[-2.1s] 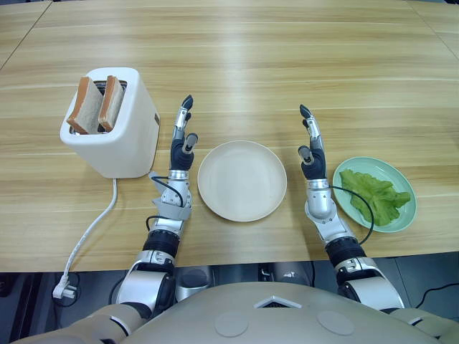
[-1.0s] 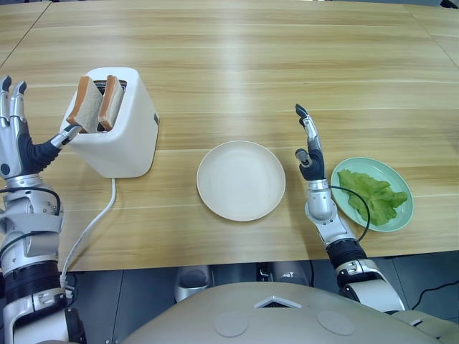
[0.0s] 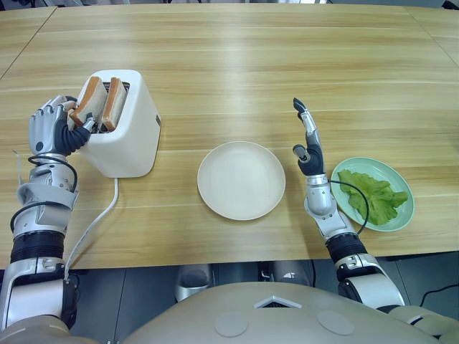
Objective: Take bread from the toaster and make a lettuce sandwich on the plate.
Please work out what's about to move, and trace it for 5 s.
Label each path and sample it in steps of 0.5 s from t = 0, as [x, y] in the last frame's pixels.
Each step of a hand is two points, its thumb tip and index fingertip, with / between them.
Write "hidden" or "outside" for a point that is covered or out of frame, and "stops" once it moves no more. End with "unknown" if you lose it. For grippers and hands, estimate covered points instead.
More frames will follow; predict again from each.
slice of white bread: [91, 107] [66, 75] [176, 52] [229, 163] [240, 187] [235, 185] [229, 183] stops
slice of white bread: [112, 107] [112, 107] [112, 107] [112, 107] [112, 107] [112, 107] [112, 107] [112, 107] [112, 107] [105, 95] [90, 67]
green lettuce leaf: [373, 196] [373, 196] [373, 196] [373, 196] [369, 196] [356, 180] [340, 160] [300, 163] [254, 173] [226, 177] [225, 173]
round beige plate: [242, 181] [242, 181] [242, 181] [242, 181] [238, 181] [233, 179] [228, 177] stops
mint green plate: [374, 194] [374, 194] [374, 194] [374, 194] [373, 192] [374, 189] [375, 186] stops
left robot hand: [91, 116]/[75, 102] [54, 75]/[32, 67] [143, 63]/[122, 40] [214, 157]/[206, 143] [229, 180]/[226, 166] [216, 173]/[211, 144] [200, 162]/[190, 116] [172, 148]/[153, 104] [142, 134]/[111, 95] [112, 109]/[77, 79] [82, 69]/[55, 50]
right robot hand: [296, 148]/[294, 98] [298, 146]/[297, 96] [360, 158]/[377, 91] [401, 174]/[429, 130] [364, 205]/[382, 173] [349, 193]/[359, 168] [344, 171]/[349, 150] [306, 177]/[306, 151] [259, 190]/[255, 157] [238, 192]/[236, 152] [258, 178]/[264, 130]

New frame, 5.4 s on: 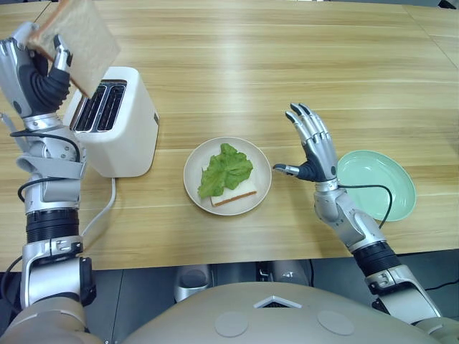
slice of white bread: [227, 182] [227, 182] [227, 182] [226, 180] [226, 179] [224, 179] [221, 177] [220, 175] [220, 171] [228, 154] [235, 137]
slice of white bread: [77, 44] [205, 123] [233, 166] [229, 173] [227, 173] [226, 172] [223, 170] [221, 169] [222, 165] [229, 149] [236, 133]
green lettuce leaf: [225, 171] [225, 171] [223, 171] [221, 168] [221, 168] [220, 167] [216, 165] [214, 164] [214, 159] [222, 143] [229, 127]
round beige plate: [227, 176] [227, 176] [227, 176] [225, 175] [225, 174] [222, 175] [218, 175] [216, 174] [216, 170] [224, 152] [232, 133]
left robot hand: [57, 37]/[37, 27] [186, 110]/[177, 98] [219, 152]/[212, 143] [215, 160]/[209, 153] [213, 161]/[208, 154] [213, 159]/[208, 152] [210, 162]/[205, 153] [213, 177]/[210, 160] [217, 188]/[215, 165] [222, 181]/[222, 165] [227, 174]/[229, 165]
right robot hand: [273, 167]/[285, 113] [267, 187]/[274, 119] [245, 231]/[231, 171] [246, 255]/[227, 207] [246, 259]/[224, 214] [253, 266]/[220, 213] [239, 232]/[221, 192] [237, 219]/[225, 184] [236, 206]/[229, 177] [238, 191]/[234, 171] [240, 176]/[238, 166]

